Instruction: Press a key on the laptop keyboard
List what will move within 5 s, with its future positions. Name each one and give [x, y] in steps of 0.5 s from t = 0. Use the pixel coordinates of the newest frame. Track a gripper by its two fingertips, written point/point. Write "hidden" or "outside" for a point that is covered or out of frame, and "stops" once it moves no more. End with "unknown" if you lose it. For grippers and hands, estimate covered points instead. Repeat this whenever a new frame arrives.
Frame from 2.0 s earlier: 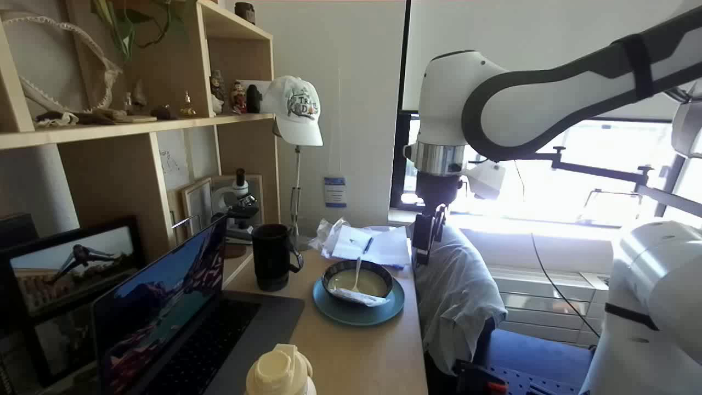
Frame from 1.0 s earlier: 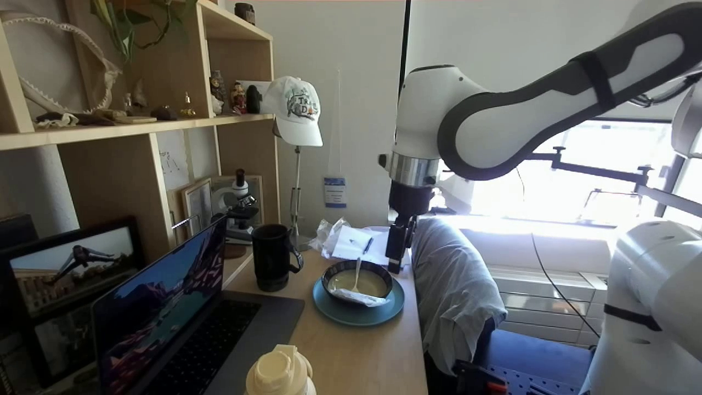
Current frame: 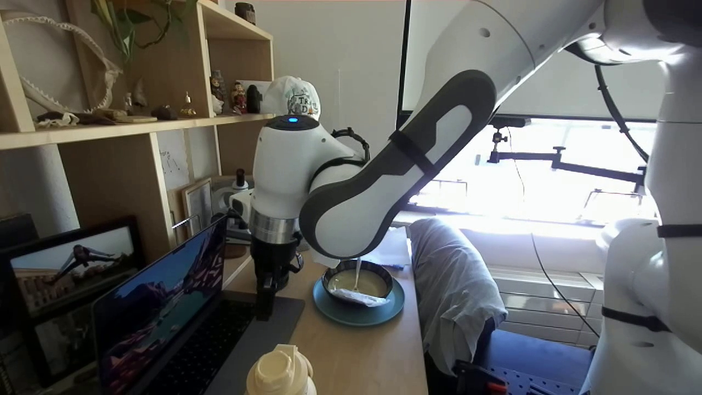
gripper: [268, 278]/[263, 315] [237, 288]/[237, 327] [231, 290]/[232, 329] [225, 294]/[219, 333] [198, 318]/[188, 349] [166, 330]/[162, 339] [179, 337]/[179, 338] [197, 342]/[196, 343] [212, 346]/[212, 347] [213, 352]/[213, 353] [217, 358]/[217, 358]

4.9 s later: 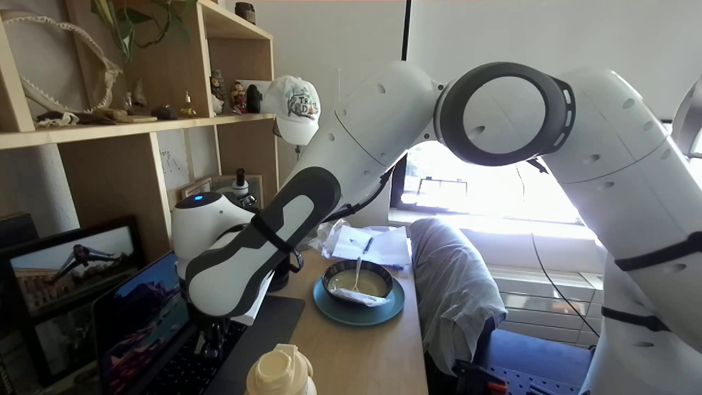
gripper: [216, 357]/[216, 357] [218, 364]/[218, 364] [215, 361]/[215, 361] [213, 361]/[213, 361] [212, 361]/[212, 362] [212, 361]/[212, 361] [208, 362]/[208, 362] [182, 362]/[182, 362] [184, 362]/[184, 363] [197, 389]/[196, 389] [189, 378]/[189, 378]

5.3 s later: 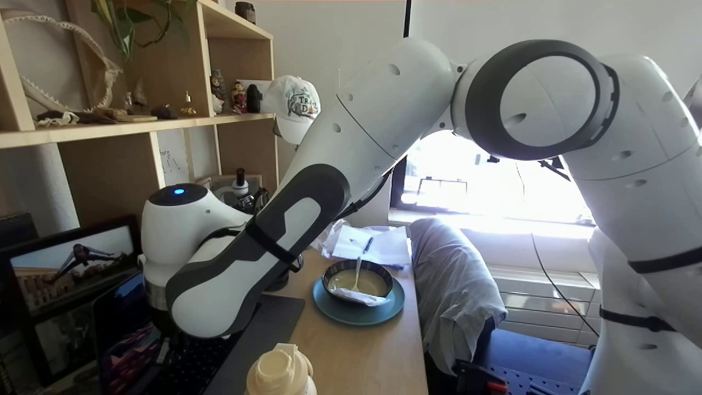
gripper: [178, 361]/[178, 361] [199, 355]/[199, 356] [237, 365]/[237, 365] [253, 369]/[253, 369] [254, 368]/[254, 368] [256, 367]/[256, 368] [261, 366]/[261, 367] [256, 340]/[256, 341] [244, 308]/[244, 308] [234, 267]/[234, 267] [229, 236]/[224, 240]

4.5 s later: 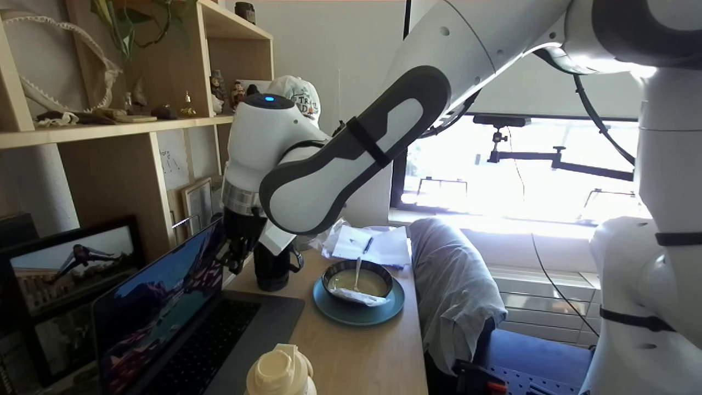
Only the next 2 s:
gripper: [234, 270]/[234, 270] [229, 237]/[226, 240] [181, 293]/[149, 322] [95, 383]/outside [78, 335]/outside

